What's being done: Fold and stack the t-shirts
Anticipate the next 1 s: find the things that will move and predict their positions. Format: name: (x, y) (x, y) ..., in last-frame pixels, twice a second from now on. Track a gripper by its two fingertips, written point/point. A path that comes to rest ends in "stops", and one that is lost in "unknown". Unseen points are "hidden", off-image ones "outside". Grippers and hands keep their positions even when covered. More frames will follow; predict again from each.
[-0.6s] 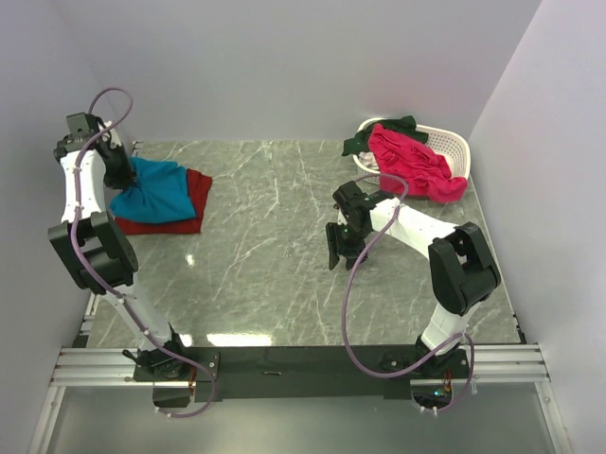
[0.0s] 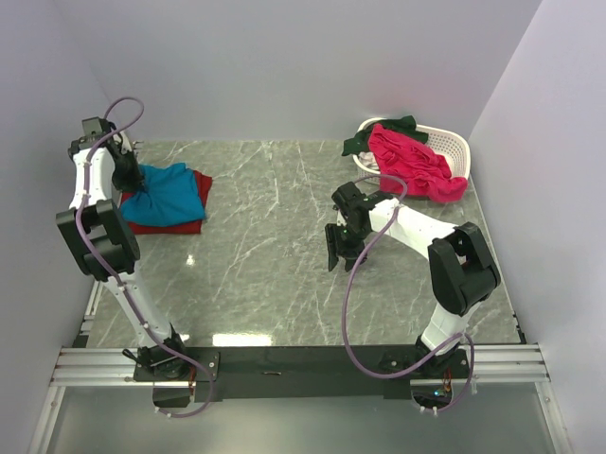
teal t-shirt: (164, 197) (154, 200) (151, 201)
robot's left gripper: (145, 191)/(145, 190) (106, 187)/(137, 174) (189, 199)/(222, 194)
robot's right gripper: (330, 270)/(345, 270) (327, 262)/(343, 262) (325, 245)/(341, 245)

